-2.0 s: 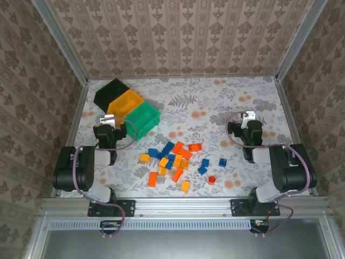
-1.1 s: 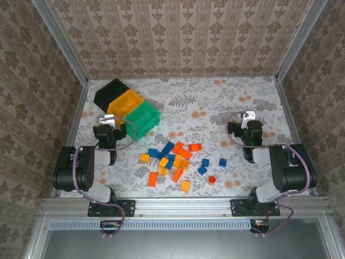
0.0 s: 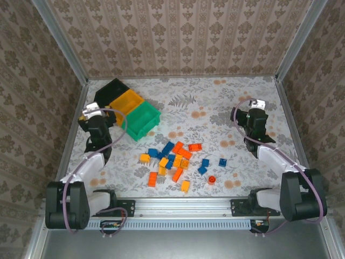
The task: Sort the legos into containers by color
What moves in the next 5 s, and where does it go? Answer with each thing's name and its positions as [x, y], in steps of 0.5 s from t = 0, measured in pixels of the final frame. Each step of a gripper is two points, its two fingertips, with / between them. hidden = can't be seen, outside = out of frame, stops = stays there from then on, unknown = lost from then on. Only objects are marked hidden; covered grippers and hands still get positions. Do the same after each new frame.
black, yellow and green joined bins: [127, 109] [127, 109] [127, 109] [127, 109] [122, 112] [142, 110] [166, 117] [171, 120] stops
robot's left gripper: [85, 116]/[105, 108] [91, 118]/[105, 106] [120, 103]/[137, 103] [125, 108]/[139, 111] [132, 110]/[138, 112] [153, 107]/[156, 108] [175, 113]/[179, 113] [181, 117]/[185, 117] [178, 114]/[196, 114] [156, 113]/[177, 113] [142, 135]/[161, 134]
robot's right gripper: [238, 108]/[257, 113] [233, 108]/[249, 118] [224, 117]/[240, 125] [225, 118]/[241, 125] [226, 116]/[242, 124] [229, 115]/[246, 123] [230, 117]/[247, 126] [230, 120]/[247, 129] [230, 123]/[247, 131] [218, 148]/[235, 153] [219, 160]/[232, 163]

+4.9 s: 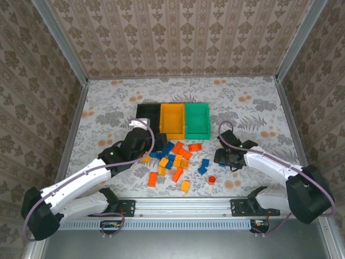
small blue brick: [223, 162] hidden hidden [191, 120] [196, 120] stops
robot's left gripper: [143, 135]/[163, 135] [134, 138]/[153, 136] [130, 143]/[148, 138] [126, 148]/[144, 142] [130, 152]/[146, 147] [136, 156]/[151, 153] [140, 154]/[155, 152] [137, 157]/[152, 156] [141, 157]/[150, 156] [142, 137]/[149, 135] [142, 118]/[149, 117]
robot's right gripper: [219, 159]/[233, 162] [221, 161]/[227, 162] [198, 124]/[204, 124] [191, 116]/[201, 116] [193, 120]/[207, 121] [198, 126]/[212, 127] [199, 124]/[213, 126] [199, 125]/[214, 127] [201, 124]/[216, 126] [202, 126]/[217, 128] [206, 126]/[221, 129]

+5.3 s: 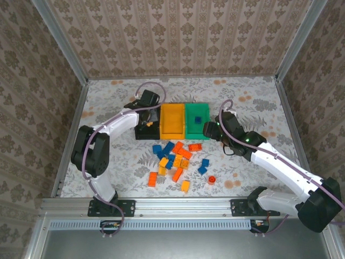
round orange brick: [212, 180] [212, 180] [212, 180] hidden hidden hidden hidden [174, 120] [173, 114] stops
robot's left gripper: [140, 117]/[152, 115] [141, 113]/[161, 110] [134, 146]/[153, 143] [133, 151]/[150, 146] [130, 154]/[148, 149] stops
robot's right gripper: [208, 127]/[223, 130] [207, 129]/[223, 132] [204, 149]/[219, 150] [205, 171]/[219, 170] [208, 180]/[220, 179] [199, 166]/[205, 165] [171, 122]/[176, 121] [173, 122]/[186, 121] [198, 156]/[213, 155] [200, 157]/[210, 158] [204, 158]/[210, 159]

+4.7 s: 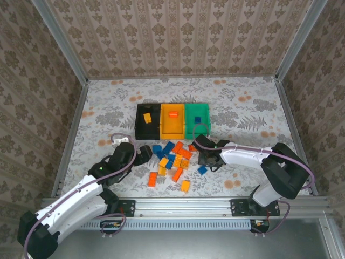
long orange brick: [153, 179] [153, 179] [153, 179] hidden hidden hidden hidden hidden [175, 124] stops
robot's left gripper: [130, 155]/[147, 149] [130, 156]/[148, 150] [132, 157]/[150, 151] [140, 159]/[157, 157] [144, 175]/[159, 179] [150, 178]/[157, 179] [151, 144]/[157, 144] [169, 113]/[174, 114] [169, 114]/[181, 115] [169, 122]/[189, 124] [154, 148]/[173, 149]
robot's right gripper: [203, 160]/[211, 161] [201, 142]/[207, 143] [195, 116]/[202, 117] [194, 117]/[208, 119] [199, 125]/[212, 127] [200, 120]/[214, 123] [204, 126]/[218, 129] [208, 132]/[222, 136] [208, 137]/[222, 141] [200, 156]/[214, 156] [197, 168]/[211, 166]

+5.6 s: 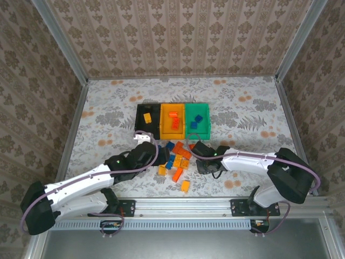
small blue brick: [157, 149] hidden hidden hidden hidden hidden hidden hidden hidden hidden [196, 129]
robot's left gripper: [146, 151]/[165, 150] [144, 153]/[163, 152] [143, 155]/[162, 154] [143, 152]/[161, 152] [146, 146]/[161, 146] [150, 147]/[159, 147] [153, 145]/[161, 145] [187, 115]/[194, 117] [190, 113]/[202, 116] [182, 113]/[201, 117] [151, 147]/[170, 150]
robot's right gripper: [202, 167]/[208, 166] [194, 131]/[200, 131] [194, 119]/[204, 120] [193, 118]/[207, 120] [197, 123]/[211, 124] [197, 124]/[212, 125] [201, 126]/[215, 128] [210, 136]/[225, 139] [212, 137]/[227, 140] [209, 139]/[224, 141] [191, 161]/[206, 159]

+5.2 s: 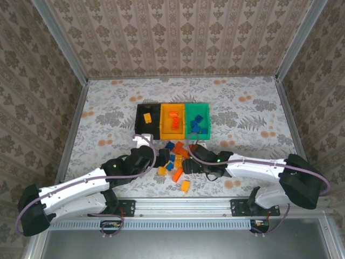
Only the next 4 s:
yellow brick: [184, 163] hidden hidden hidden hidden [147, 127] [146, 130] stops
robot's left gripper: [146, 149]/[166, 150] [141, 150]/[160, 151] [138, 152]/[157, 151] [134, 153]/[153, 152] [130, 156]/[149, 154] [130, 157]/[149, 155] [146, 161]/[162, 163] [154, 169]/[166, 172] [156, 170]/[162, 172]
robot's right gripper: [186, 166]/[202, 163] [179, 160]/[194, 159] [181, 160]/[190, 160] [182, 155]/[188, 154] [146, 124]/[151, 123] [141, 118]/[154, 116] [163, 124]/[177, 123] [179, 130]/[194, 129] [183, 128]/[197, 128]

